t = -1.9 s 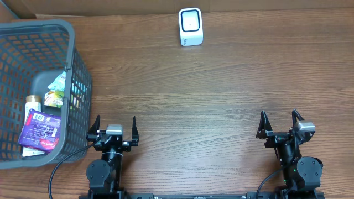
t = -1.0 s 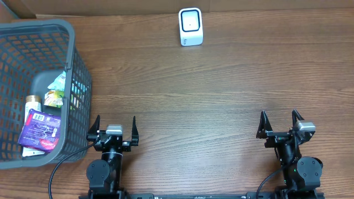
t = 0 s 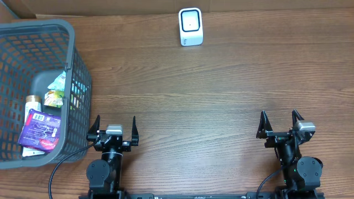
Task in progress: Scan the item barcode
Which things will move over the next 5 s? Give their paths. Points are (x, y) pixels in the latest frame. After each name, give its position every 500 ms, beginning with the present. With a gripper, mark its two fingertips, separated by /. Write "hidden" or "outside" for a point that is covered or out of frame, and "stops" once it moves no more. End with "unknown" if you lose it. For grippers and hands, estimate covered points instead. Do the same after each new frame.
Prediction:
robot's left gripper: (102, 115)/(132, 118) (102, 115)/(132, 118) (103, 115)/(133, 118) (100, 107)/(132, 110) (95, 67)/(130, 74) (86, 39)/(124, 44) (71, 39)/(102, 33) (25, 88)/(44, 62) (51, 101)/(64, 81) (71, 114)/(81, 98) (71, 107)/(74, 102)
robot's right gripper: (263, 112)/(293, 111) (263, 112)/(293, 111) (264, 111)/(292, 111) (269, 109)/(298, 109) (278, 102)/(313, 101) (268, 82)/(302, 78) (257, 74)/(288, 70) (253, 79)/(283, 77) stops

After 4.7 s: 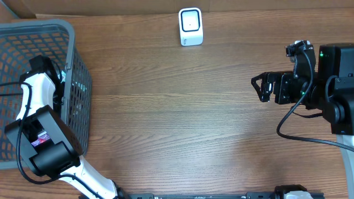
robot's left gripper: (73, 111)/(79, 101) (61, 97)/(65, 92) (47, 76)/(52, 71) (108, 53)/(114, 51) (175, 99)/(179, 98) (171, 106)/(195, 105) (100, 56)/(128, 43) (26, 101)/(46, 75) (40, 121)/(54, 97) (49, 133)/(62, 112) (58, 127)/(58, 126)

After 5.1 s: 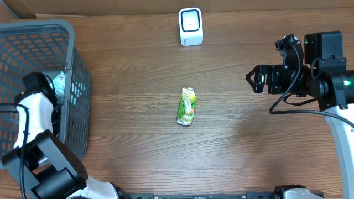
purple and red pack: hidden hidden hidden (50, 87) (50, 87) (50, 87) (50, 87) (50, 87) (50, 88) (37, 78) (92, 67)
robot's left gripper: (57, 128)/(58, 128) (19, 94)/(19, 94) (73, 46)/(73, 46) (64, 53)/(97, 38) outside/(26, 55) (26, 73)/(50, 58) (44, 78)/(65, 66) (56, 89)/(76, 78) (65, 86)/(66, 85) (40, 68)/(40, 68) (73, 54)/(73, 54)

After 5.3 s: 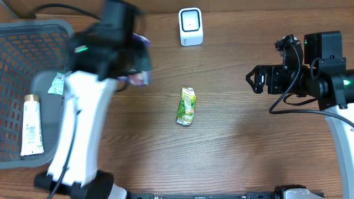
purple and red pack: (136, 60) (160, 93) (163, 96) stops
light teal packet: (66, 85) (66, 85) (66, 85) (66, 85) (66, 85) (68, 85) (73, 85) (71, 84) (66, 82) (70, 50) (176, 70)
robot's left gripper: (140, 63)/(140, 62) (168, 91)/(168, 91) (165, 83)/(179, 83) (75, 41)/(101, 29) (26, 94)/(43, 73) (55, 93)/(67, 75) (70, 93)/(81, 76) (79, 88)/(79, 88) (69, 91)/(69, 91) (71, 64)/(71, 64) (183, 82)/(183, 82)

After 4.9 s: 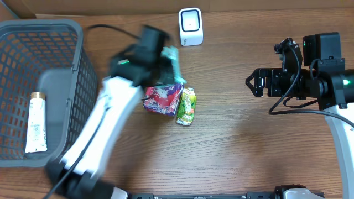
light teal packet: (173, 65) (202, 102) (207, 109) stops
white tube with gold cap: (36, 123) (36, 123) (36, 123) (36, 123) (36, 123) (36, 123) (36, 123) (36, 123) (36, 123) (37, 123) (50, 111)
robot's left gripper: (172, 77)/(172, 77) (196, 102)/(209, 105) (141, 50)/(165, 47) (38, 86)/(54, 71) (46, 109)/(58, 96) (39, 102)/(55, 88) (29, 109)/(52, 100) (37, 123)/(60, 116) (29, 128)/(49, 122) (40, 128)/(46, 125) (51, 118)/(52, 118)

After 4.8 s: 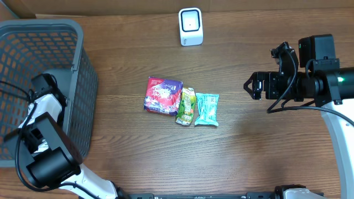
white tube with gold cap: (39, 123) (67, 94) hidden hidden (71, 98) (72, 99) (67, 93) (23, 40) (119, 32) (174, 64) (230, 95)
robot's left gripper: (43, 126)/(44, 125) (70, 95)/(70, 95) (70, 82)/(70, 82) (75, 95)/(84, 90) (68, 104)/(86, 96) (70, 102)/(78, 99) (73, 103)/(73, 103) (22, 34)/(23, 34) (129, 31)/(129, 31) (198, 68)/(198, 68) (233, 96)/(233, 96)
robot's right gripper: (245, 87)/(273, 87) (245, 86)/(272, 86) (245, 86)/(272, 86) (245, 86)/(272, 86) (245, 86)/(272, 86) (245, 86)/(272, 85) (245, 85)/(272, 84) (245, 85)/(272, 84) (246, 82)/(272, 82) (298, 58)/(323, 72) (301, 60)/(325, 77)

